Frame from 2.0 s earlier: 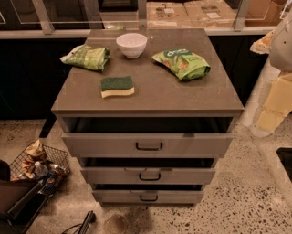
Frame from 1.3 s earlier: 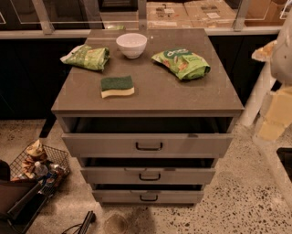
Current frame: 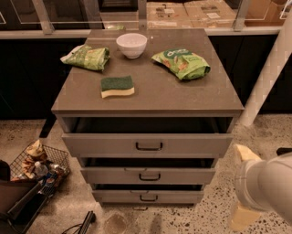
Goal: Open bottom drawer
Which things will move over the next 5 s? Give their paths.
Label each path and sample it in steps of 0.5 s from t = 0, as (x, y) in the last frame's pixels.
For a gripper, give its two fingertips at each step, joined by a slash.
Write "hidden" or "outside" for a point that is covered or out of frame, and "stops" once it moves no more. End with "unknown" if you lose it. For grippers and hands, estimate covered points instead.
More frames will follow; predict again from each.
robot gripper with yellow fingers: (235, 145)/(233, 227) (235, 150)/(228, 231) (229, 155)/(220, 232) (214, 171)/(210, 232) (204, 188)/(202, 232) (196, 193)/(194, 232) (194, 194)/(192, 232) (187, 190)/(186, 232) (180, 189)/(180, 232) (173, 191)/(173, 232) (166, 192)/(167, 232)

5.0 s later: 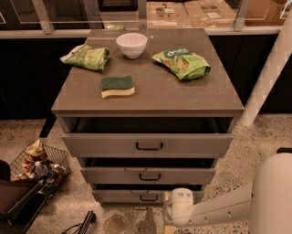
gray drawer with black handle: (148, 194) (148, 194) (148, 194) (148, 194) (148, 194) (148, 194) (148, 194) (148, 196) (147, 201) stops
robot gripper with yellow fingers: (166, 192)/(167, 232) (161, 193)/(162, 232) (156, 194)/(158, 232) (152, 195)/(154, 232) (150, 196)/(152, 232) (147, 196)/(150, 231) (143, 197)/(146, 226) (144, 201)/(145, 212) (145, 209)/(145, 217) (145, 209)/(145, 215) (146, 209)/(146, 214)

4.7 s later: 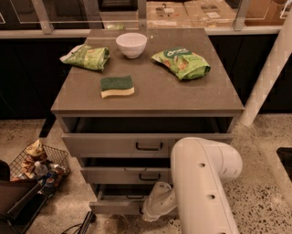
gray drawer with black handle: (147, 201) (147, 201) (147, 202) (147, 203) (147, 204) (147, 205) stops
robot gripper with yellow fingers: (146, 209)/(146, 214) (146, 210)/(146, 214) (146, 211)/(146, 216) (146, 213)/(146, 217) (146, 215)/(146, 219) (146, 217)/(146, 222) (146, 219)/(146, 223) (146, 220)/(146, 224) (149, 215)/(149, 220) (153, 208)/(153, 213) (152, 208)/(153, 213)

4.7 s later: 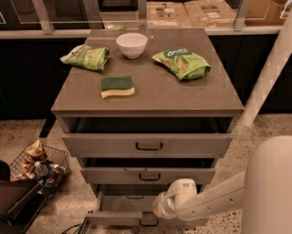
robot gripper with yellow fingers: (154, 206)/(155, 211) (151, 209)/(152, 214) (148, 213)/(149, 217) (147, 214)/(147, 219) (149, 212)/(150, 216) (152, 209)/(152, 214) (159, 201)/(159, 206) (164, 197)/(165, 202) (169, 200)/(169, 205) (170, 209)/(170, 213) (169, 216)/(169, 221)

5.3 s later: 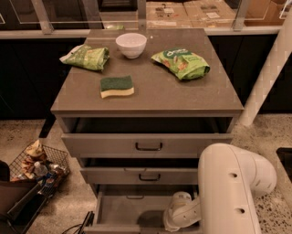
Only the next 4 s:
gray drawer with black handle: (147, 214) (147, 216) (147, 219) stops
robot gripper with yellow fingers: (168, 221)/(168, 226) (167, 224)/(168, 229) (167, 227)/(167, 231) (166, 228)/(167, 232) (167, 223)/(168, 228) (168, 219)/(169, 223) (170, 225)/(172, 228) (172, 232)/(174, 232) (174, 232)/(176, 232)

